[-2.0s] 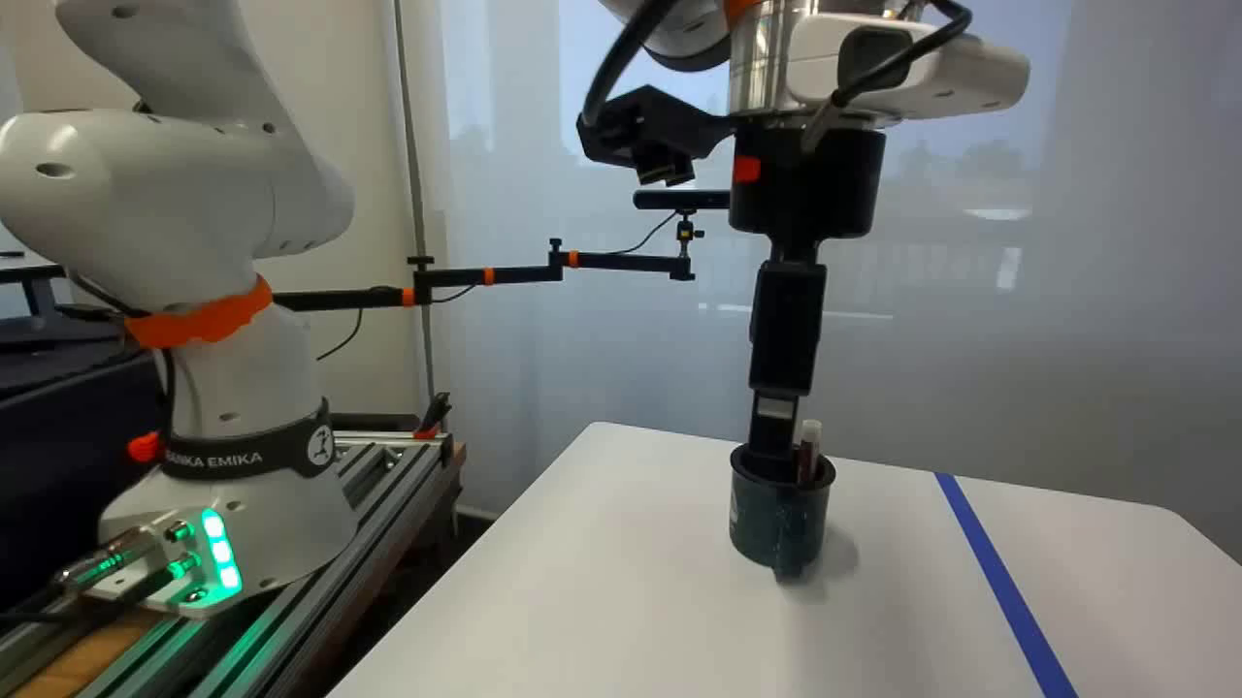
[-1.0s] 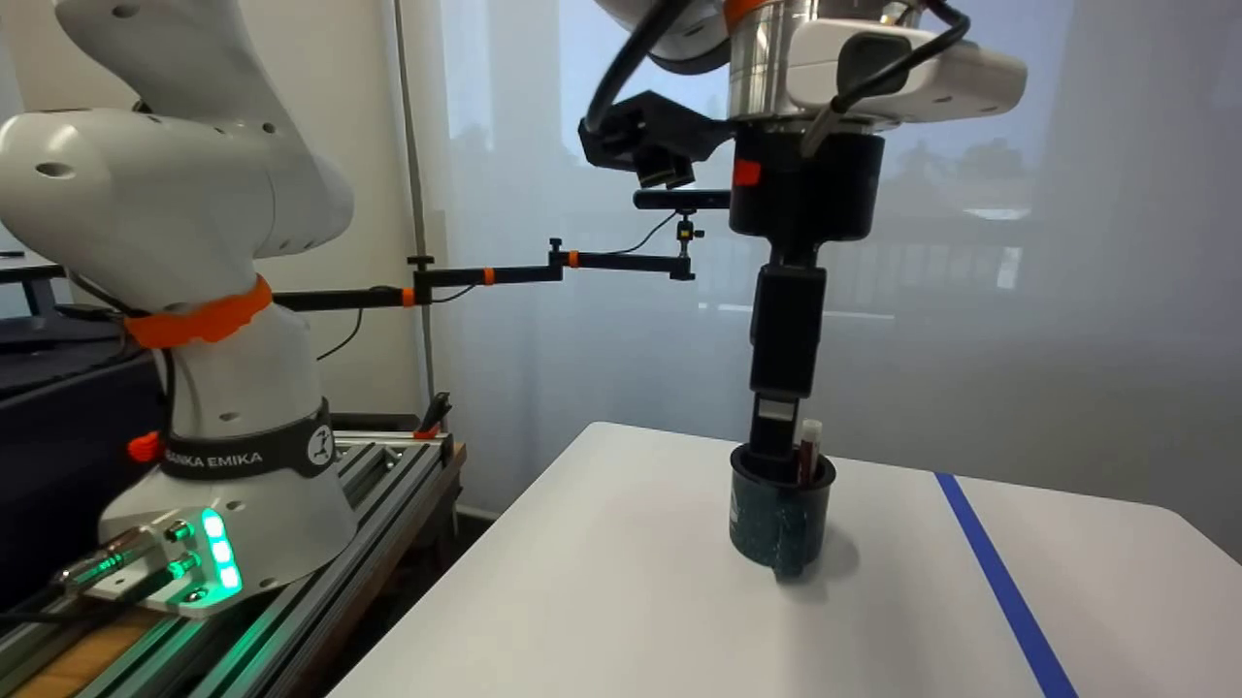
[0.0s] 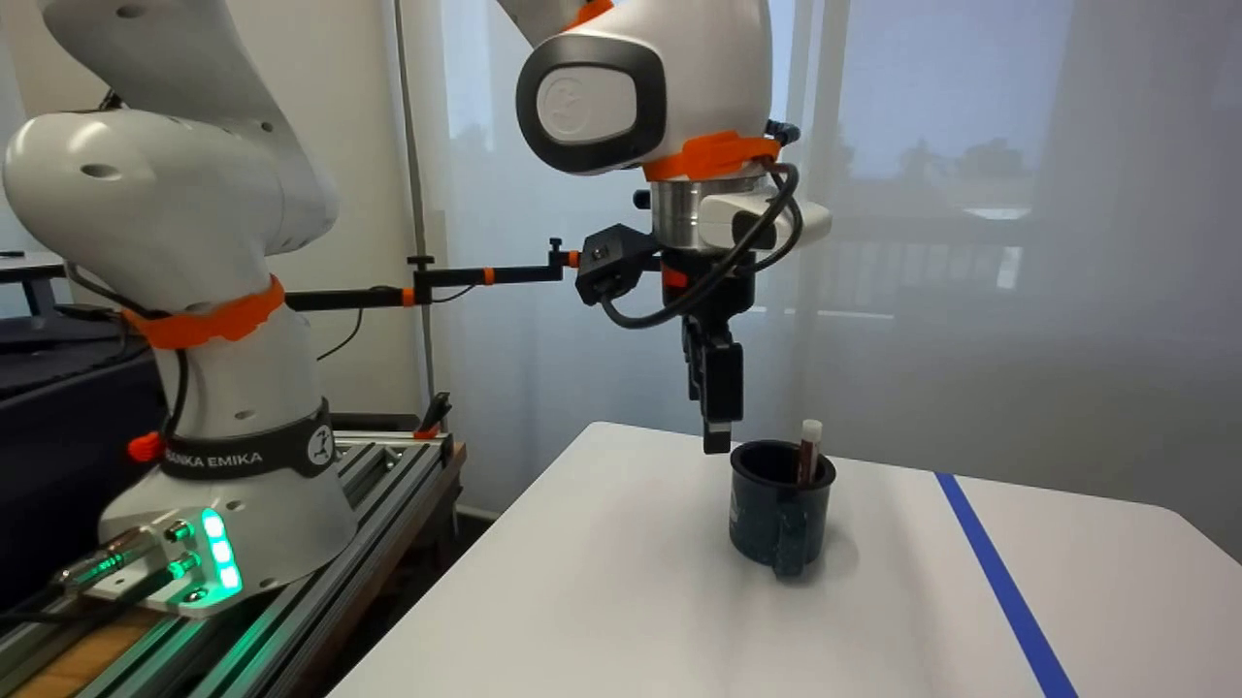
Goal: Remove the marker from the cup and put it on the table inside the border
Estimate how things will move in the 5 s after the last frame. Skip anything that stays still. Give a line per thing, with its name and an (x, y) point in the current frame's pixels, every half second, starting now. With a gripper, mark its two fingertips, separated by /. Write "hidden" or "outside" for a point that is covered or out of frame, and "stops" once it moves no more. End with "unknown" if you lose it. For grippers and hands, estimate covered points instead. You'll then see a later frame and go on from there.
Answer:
red and white marker: (805, 477) (805, 477) (805, 477) (805, 477) (803, 479) (782, 477) (776, 481) stops
gripper: (716, 452)/(699, 402) (732, 433)/(705, 386) (759, 454)/(722, 405) (801, 454)/(755, 408) (819, 453)/(780, 418) (810, 439)/(800, 430) (807, 429)/(803, 426) (808, 488)/(776, 455) (807, 484)/(772, 449) (807, 485)/(772, 449) (798, 482)/(752, 437)

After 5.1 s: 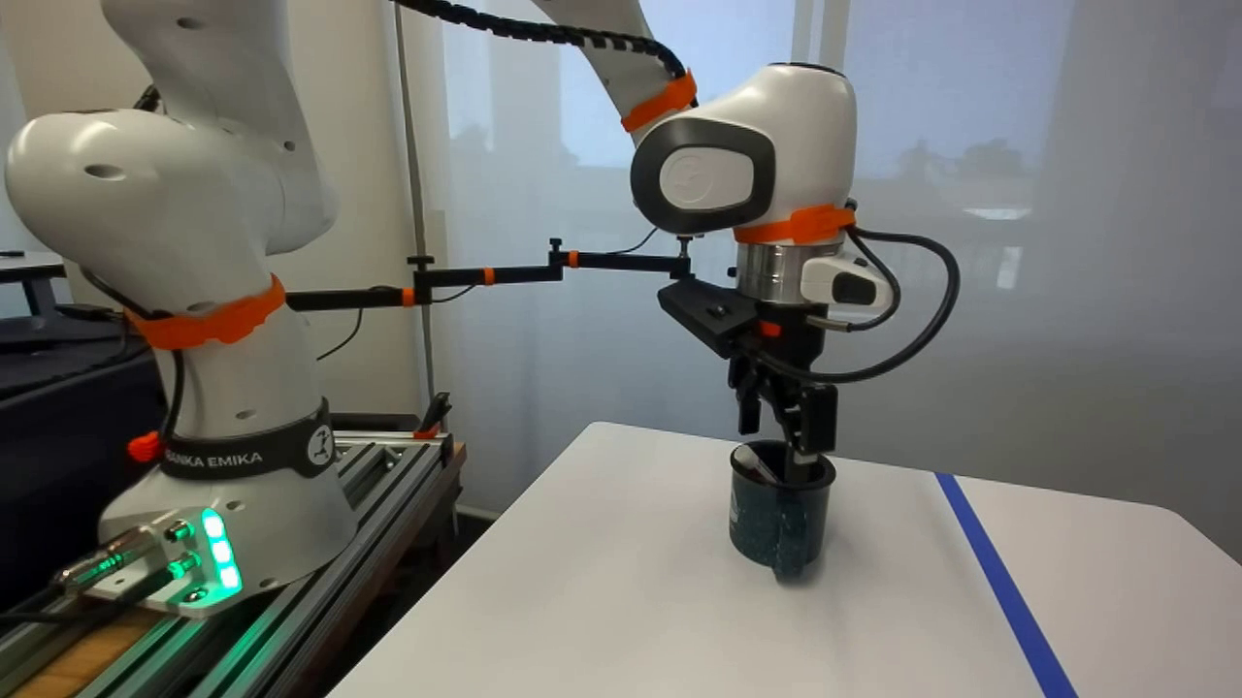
red and white marker: (772, 485) (772, 485) (772, 485) (772, 485) (772, 485) (772, 485) (772, 485) (771, 482) (745, 449) (712, 410) (719, 372)
gripper: (794, 480)/(748, 436) (780, 469)/(737, 428) (780, 469)/(741, 432) (779, 469)/(754, 442) (780, 471)/(757, 446) (777, 472)/(756, 448) (764, 478)/(752, 462) (759, 474)/(751, 465) (757, 446)/(750, 438) (698, 401)/(693, 395) (705, 350)/(699, 347)

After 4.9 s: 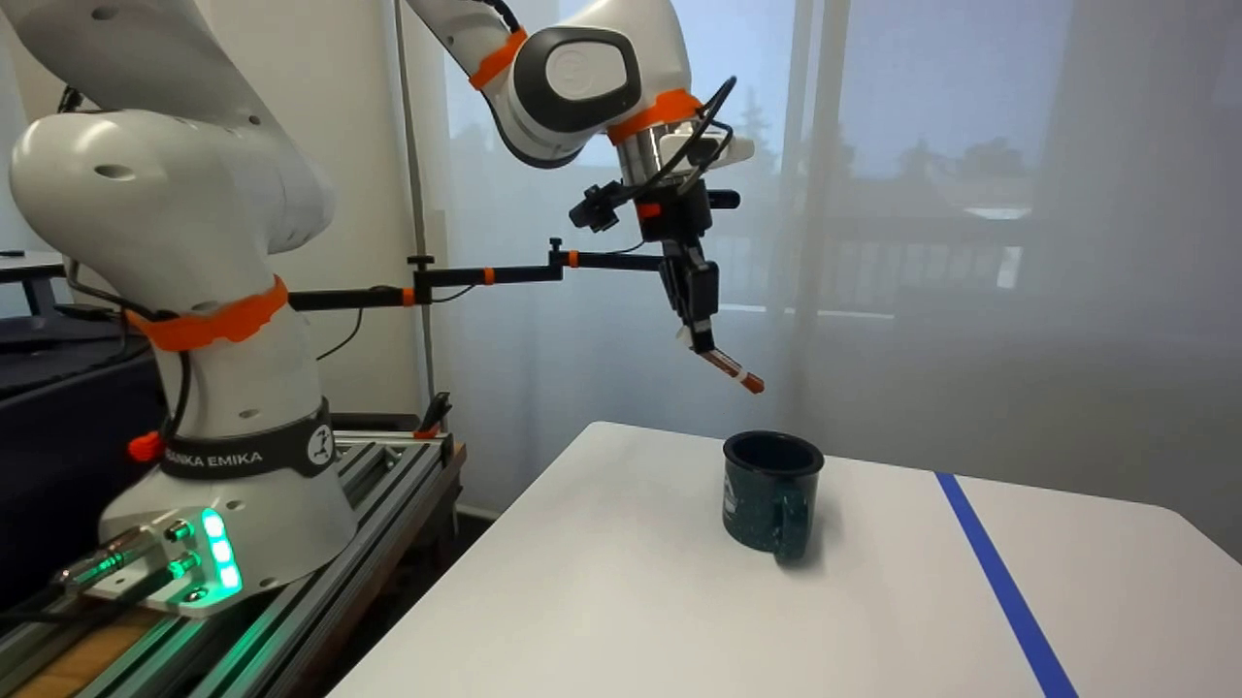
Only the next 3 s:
red and white marker: (722, 361) (708, 404) (673, 471) (665, 495) (678, 509) stops
gripper: (705, 352)/(699, 349) (696, 398)/(688, 392) (654, 478)/(645, 470) (647, 512)/(633, 500) (670, 522)/(629, 489) (716, 464)/(672, 436) (744, 408)/(714, 385)

